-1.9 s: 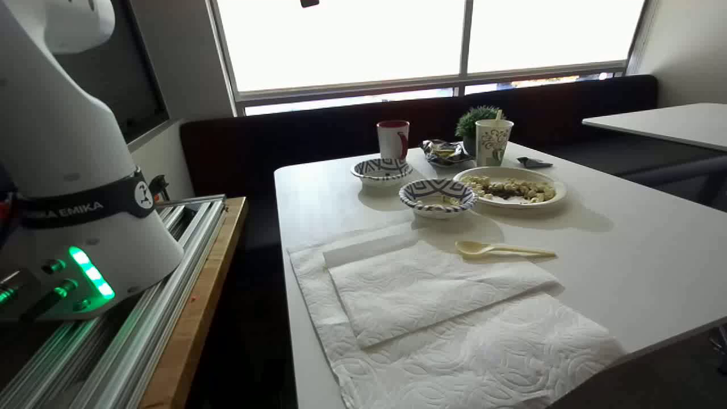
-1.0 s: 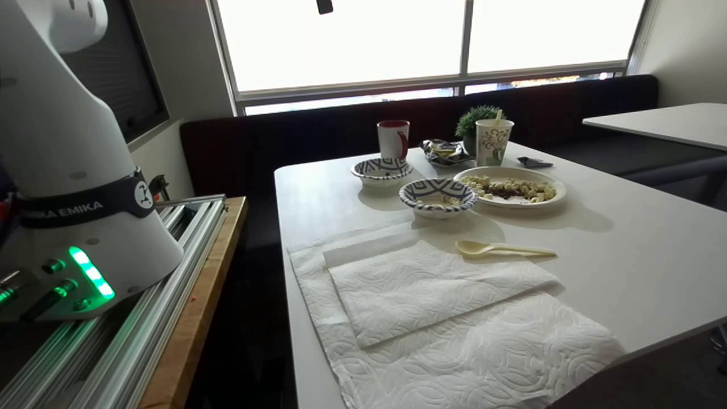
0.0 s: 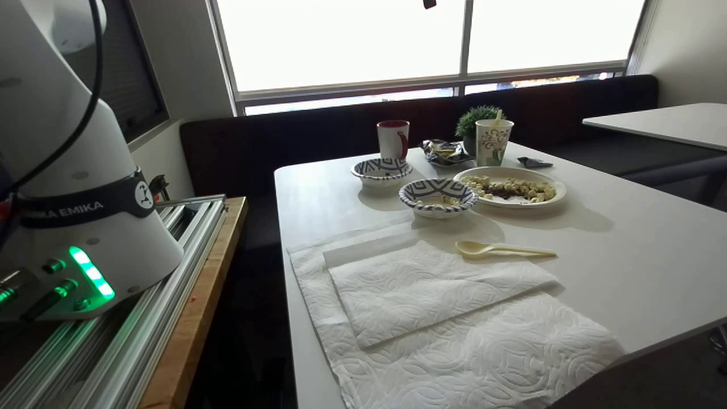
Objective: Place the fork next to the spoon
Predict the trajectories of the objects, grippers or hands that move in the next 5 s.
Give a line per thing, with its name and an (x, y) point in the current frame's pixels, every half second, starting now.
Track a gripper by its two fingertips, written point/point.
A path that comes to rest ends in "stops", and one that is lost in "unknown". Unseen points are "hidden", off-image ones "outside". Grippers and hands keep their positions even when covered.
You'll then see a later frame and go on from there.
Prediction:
gripper: (434, 6)/(432, 5) (447, 19)/(454, 19) (449, 20)/(456, 19) (446, 37)/(457, 35) (456, 59)/(473, 52) (475, 80)/(495, 73) (479, 92)/(501, 86) (481, 104)/(502, 99) (483, 113)/(501, 108) (485, 110)/(503, 103) (487, 116)/(504, 110)

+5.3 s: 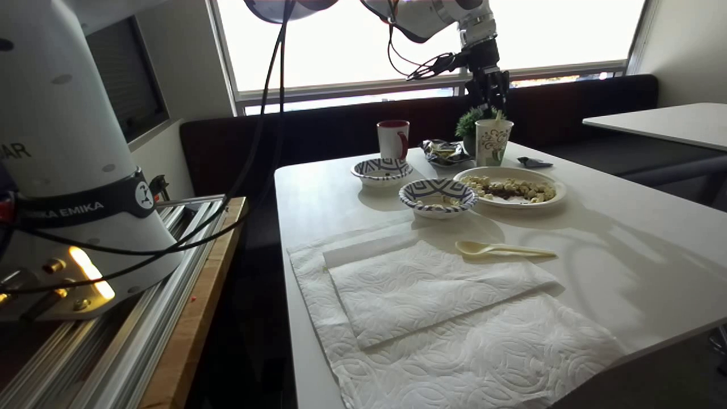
cream plastic fork: (494, 136) (498, 136) (508, 135) (514, 135) (518, 131) (523, 123) (522, 102) (521, 78) (515, 65) (498, 104) (476, 150)
patterned paper cup: (493, 143) (495, 143) (508, 141) (520, 141) (526, 142) (532, 144) stops
small dark sauce packet: (534, 162) (534, 162) (546, 156) (550, 155) stops
gripper: (490, 116)/(502, 112) (496, 116)/(501, 114) (499, 114)/(500, 113) (500, 114)/(501, 113) (503, 109)/(504, 109) (508, 100)/(509, 99) (509, 73)/(510, 72) (509, 44)/(510, 43) (509, 29)/(511, 29) (512, 45)/(514, 46) (497, 123)/(498, 124)

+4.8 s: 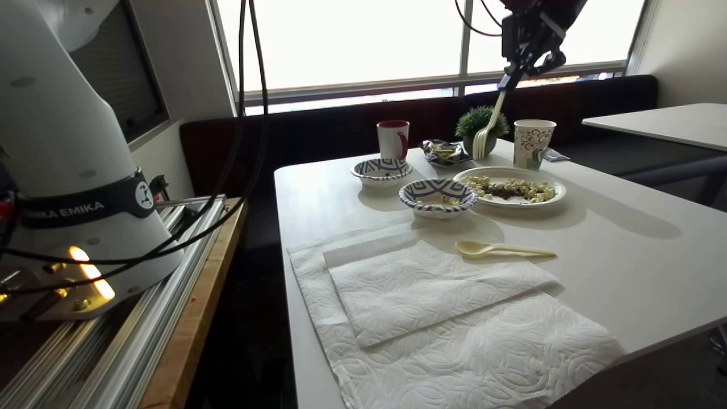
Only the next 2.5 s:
cream plastic fork: (488, 127) (460, 182) (456, 195) (468, 220) (473, 228) (473, 228)
gripper: (505, 91)/(507, 92) (485, 151)/(487, 153) (485, 167)/(486, 169) (495, 160)/(506, 172) (515, 57)/(550, 79) outside

